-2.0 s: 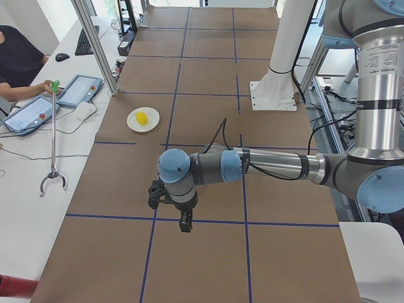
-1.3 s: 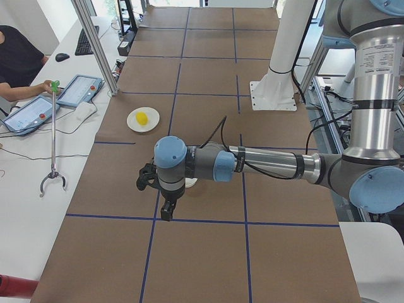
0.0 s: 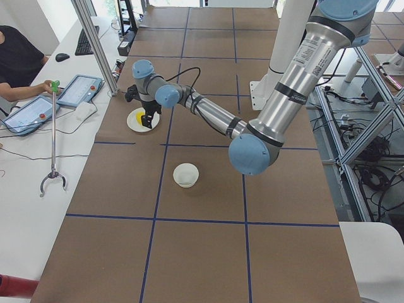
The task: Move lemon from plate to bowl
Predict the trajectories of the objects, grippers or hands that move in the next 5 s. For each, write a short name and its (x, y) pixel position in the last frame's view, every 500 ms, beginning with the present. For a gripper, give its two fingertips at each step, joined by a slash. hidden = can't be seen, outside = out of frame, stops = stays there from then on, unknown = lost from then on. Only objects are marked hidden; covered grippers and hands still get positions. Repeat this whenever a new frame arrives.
yellow lemon: (141, 118) (141, 118) (141, 118) (141, 118) (142, 118) (142, 118) (143, 118) (139, 115) (142, 119) (148, 126) (158, 145)
robot's left gripper: (149, 127)/(158, 114) (137, 116)/(146, 105) (134, 120)/(143, 109) (136, 123)/(145, 112) (136, 123)/(144, 113) (138, 124)/(146, 114) (139, 124)/(147, 114) (137, 121)/(143, 114) (133, 121)/(138, 112) (145, 132)/(149, 122) (157, 154)/(159, 143)

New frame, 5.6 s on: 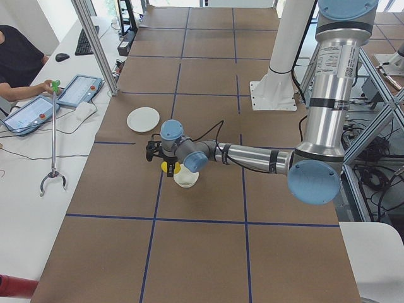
yellow lemon: (170, 167) (177, 172) (181, 173) (184, 175) (186, 176) (187, 177) (187, 177) (187, 177) hidden hidden hidden
robot's left gripper: (170, 175)/(171, 163) (176, 180)/(177, 168) (182, 183)/(182, 170) (183, 182)/(184, 170) (184, 182)/(185, 165) (182, 174)/(184, 157) (170, 173)/(177, 157) (157, 180)/(167, 163) (164, 215)/(175, 194) (179, 232)/(186, 209) (180, 233)/(187, 209)

